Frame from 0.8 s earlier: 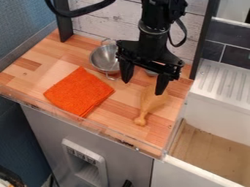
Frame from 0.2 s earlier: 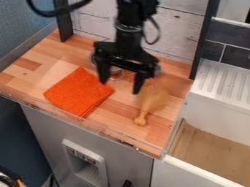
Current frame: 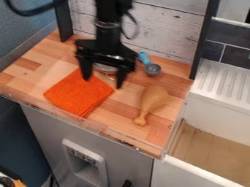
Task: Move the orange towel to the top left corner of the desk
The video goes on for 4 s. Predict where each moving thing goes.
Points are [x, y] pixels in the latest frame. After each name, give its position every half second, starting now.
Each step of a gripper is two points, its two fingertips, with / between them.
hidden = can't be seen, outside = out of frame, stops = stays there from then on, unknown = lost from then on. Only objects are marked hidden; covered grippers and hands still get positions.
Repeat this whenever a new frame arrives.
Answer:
orange towel: [79, 92] [79, 92] [79, 92] [70, 89] [60, 87] [49, 77] [54, 68] [68, 59] [76, 53]
black robot gripper: [86, 80]/[118, 89] [65, 83]/[96, 90] [62, 91]/[90, 96] [53, 89]/[80, 93] [44, 88]/[70, 89] [34, 80]/[60, 80] [41, 70]/[66, 70] [57, 61]/[80, 61] [66, 53]/[90, 53]

